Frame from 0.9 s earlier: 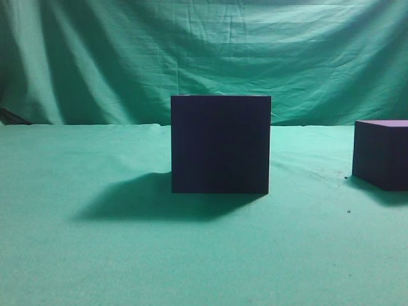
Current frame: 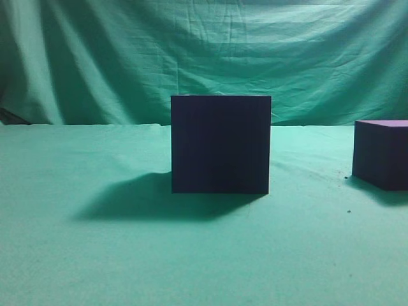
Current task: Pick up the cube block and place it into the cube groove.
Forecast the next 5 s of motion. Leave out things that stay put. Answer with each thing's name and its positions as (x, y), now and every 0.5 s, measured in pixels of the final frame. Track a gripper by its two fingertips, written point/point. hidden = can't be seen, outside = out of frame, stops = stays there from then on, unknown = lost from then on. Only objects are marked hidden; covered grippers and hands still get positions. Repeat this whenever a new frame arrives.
small purple cube: (399, 154) (399, 154) (399, 154) (399, 154) (399, 154) (399, 154) (370, 90) (309, 27) (236, 26) (227, 57) (229, 73)
robot gripper: outside outside outside outside (361, 113)/(407, 116) (368, 138)/(407, 140) (338, 85)/(396, 89) (271, 20)/(348, 25) (196, 14)/(273, 20) (189, 50)/(261, 54) (192, 66)/(263, 68)

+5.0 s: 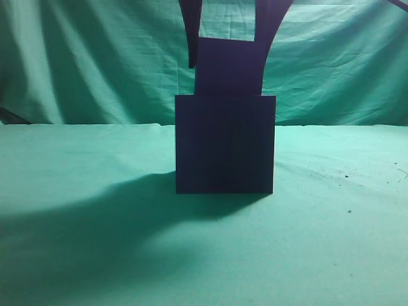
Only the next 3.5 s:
robot gripper: (192, 68)/(263, 69) (180, 66)/(272, 71) outside outside outside outside outside outside

